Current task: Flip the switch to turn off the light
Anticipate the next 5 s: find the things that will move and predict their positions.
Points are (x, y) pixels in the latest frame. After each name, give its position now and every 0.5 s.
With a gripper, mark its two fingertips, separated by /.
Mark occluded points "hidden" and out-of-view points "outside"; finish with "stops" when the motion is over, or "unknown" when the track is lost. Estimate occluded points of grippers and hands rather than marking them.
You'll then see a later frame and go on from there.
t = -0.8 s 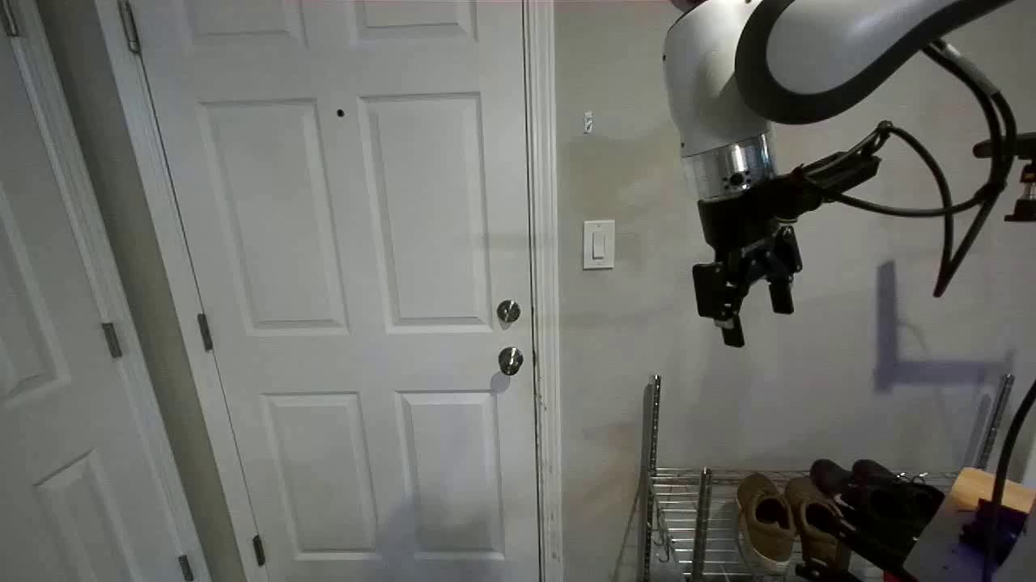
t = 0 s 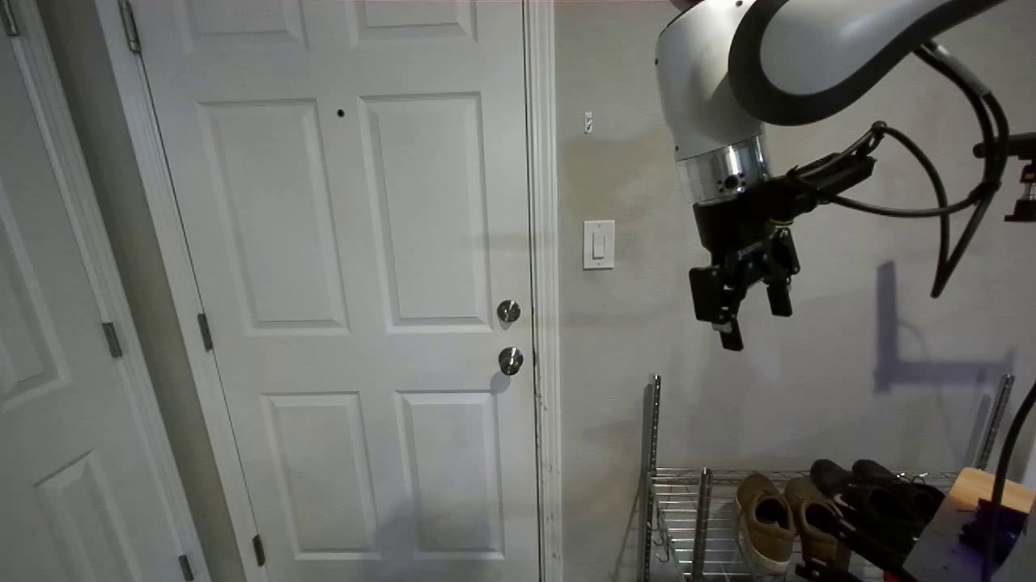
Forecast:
gripper: (781, 314)/(734, 345) (768, 322)/(734, 343) (703, 314)/(693, 318) (668, 307)/(667, 307) (645, 301)/(643, 301) (633, 289)/(631, 289) (627, 274)/(625, 274) (617, 267)/(616, 268) (608, 260)/(607, 261) stops

